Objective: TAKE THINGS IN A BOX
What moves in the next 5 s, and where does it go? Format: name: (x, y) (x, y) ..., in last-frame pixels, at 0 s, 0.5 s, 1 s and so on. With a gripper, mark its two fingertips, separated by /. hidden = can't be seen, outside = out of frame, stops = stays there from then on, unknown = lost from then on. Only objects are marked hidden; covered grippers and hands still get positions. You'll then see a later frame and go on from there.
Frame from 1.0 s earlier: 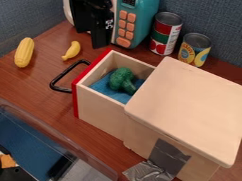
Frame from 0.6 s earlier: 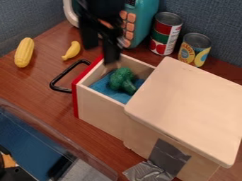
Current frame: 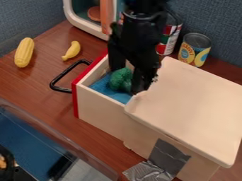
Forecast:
green toy broccoli: (123, 80) (123, 80) (123, 80) (123, 80) (123, 80) (123, 81) (123, 82) (128, 68) (121, 36) (83, 27) (79, 25)
black robot gripper: (118, 71)/(138, 93) (115, 50)/(135, 72) (109, 53)/(128, 75) (111, 59)/(128, 81) (110, 64)/(127, 85) (109, 70)/(125, 90) (110, 80)/(123, 94) (112, 65)/(127, 77) (105, 32)/(119, 44) (66, 27)/(83, 35) (64, 28)/(79, 34)

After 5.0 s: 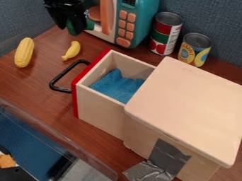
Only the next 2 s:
green toy broccoli: (79, 25) (92, 41) (98, 56) (99, 59) (99, 60)
black robot gripper: (64, 28)/(79, 34) (78, 45)/(92, 49) (85, 61)/(98, 64) (81, 52)/(97, 56) (74, 34)/(94, 38)

